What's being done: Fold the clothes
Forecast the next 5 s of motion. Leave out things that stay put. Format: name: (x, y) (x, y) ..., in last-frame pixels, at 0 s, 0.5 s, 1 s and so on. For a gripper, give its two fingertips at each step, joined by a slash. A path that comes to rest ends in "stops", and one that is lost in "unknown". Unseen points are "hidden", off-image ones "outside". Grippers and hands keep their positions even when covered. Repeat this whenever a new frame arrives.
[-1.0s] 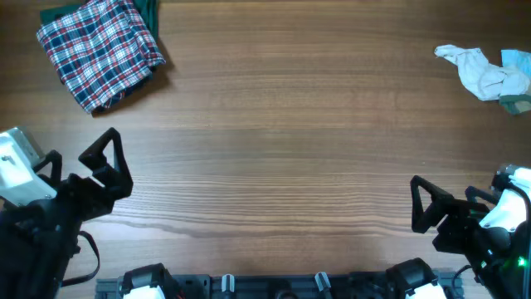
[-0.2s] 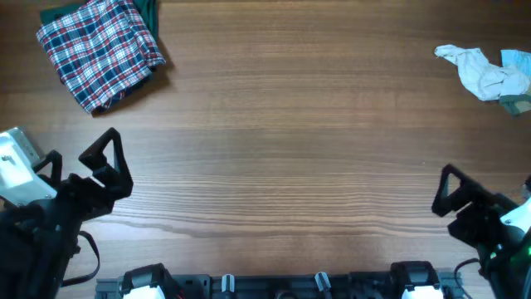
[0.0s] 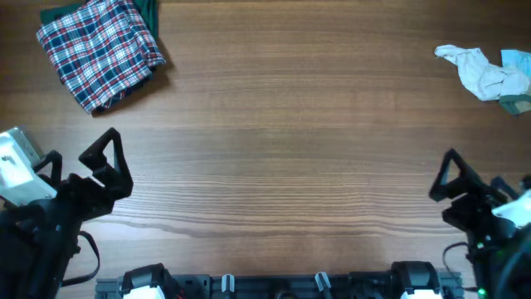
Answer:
robot's left gripper: (58, 150)/(113, 130) (58, 150)/(113, 130) (58, 150)/(113, 130) (58, 150)/(113, 130) (58, 150)/(113, 130) (58, 150)/(113, 130) (59, 151)/(114, 131) (116, 148)/(159, 140) (163, 157)/(201, 163) (140, 160)/(180, 157) (137, 161)/(177, 157)
robot's right gripper: (450, 150)/(495, 175) (406, 138)/(452, 142) (402, 141)/(450, 140) (395, 145)/(444, 144) (384, 152)/(429, 151) stops

